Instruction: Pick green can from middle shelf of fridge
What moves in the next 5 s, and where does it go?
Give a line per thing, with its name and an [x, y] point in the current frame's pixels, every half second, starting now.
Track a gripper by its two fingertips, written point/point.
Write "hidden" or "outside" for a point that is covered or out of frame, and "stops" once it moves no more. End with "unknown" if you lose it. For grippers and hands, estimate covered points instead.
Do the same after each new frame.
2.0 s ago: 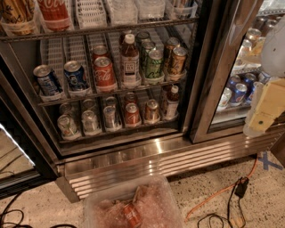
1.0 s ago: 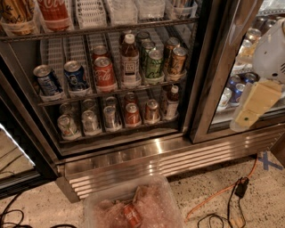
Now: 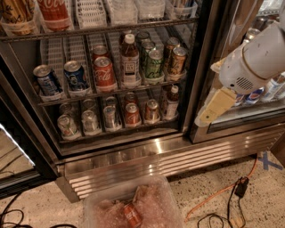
robot gripper: [199, 123]/[213, 67] [188, 124]/[204, 73] [175, 124]/[198, 78] [169, 120]/[198, 78] [167, 119]/[199, 79] [158, 114]/[191, 77] [150, 109]/[185, 76] [144, 109]/[179, 77] [139, 109]/[174, 77] [138, 105]/[173, 76] [137, 100]/[173, 73]

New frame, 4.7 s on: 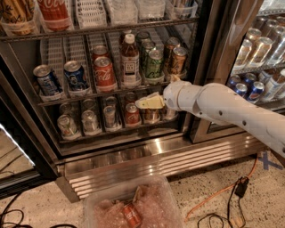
robot gripper: [137, 104]/[173, 76] [137, 98]/[173, 72] [137, 93]/[174, 68] [136, 88]/[171, 65] [139, 81]/[163, 66] [138, 81]/[161, 67] [137, 83]/[161, 67] [139, 81]/[164, 66] [146, 74]/[173, 62] [148, 71]/[169, 63] [146, 71]/[165, 63]

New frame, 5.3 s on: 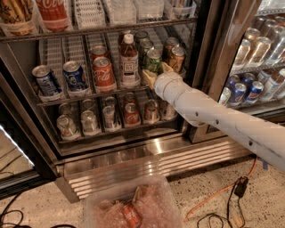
robot gripper: [143, 71]/[163, 63] [143, 71]/[163, 63] [143, 70]/[163, 63] [142, 69]/[162, 62] [140, 69]/[160, 61] [140, 69]/[159, 59] [140, 68]/[159, 57] [141, 70]/[160, 57] [140, 71]/[160, 57] [141, 72]/[161, 58] [142, 75]/[162, 60]

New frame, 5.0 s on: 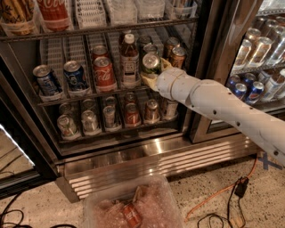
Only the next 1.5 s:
green soda can: [151, 66] [147, 74] [145, 77] [145, 78]
green soda can: [150, 59] [153, 65] stops
green soda can: [144, 50] [147, 55] stops
robot gripper: [142, 75]/[162, 60] [137, 84]/[155, 65] [136, 88]/[154, 67] [136, 90]/[154, 68]

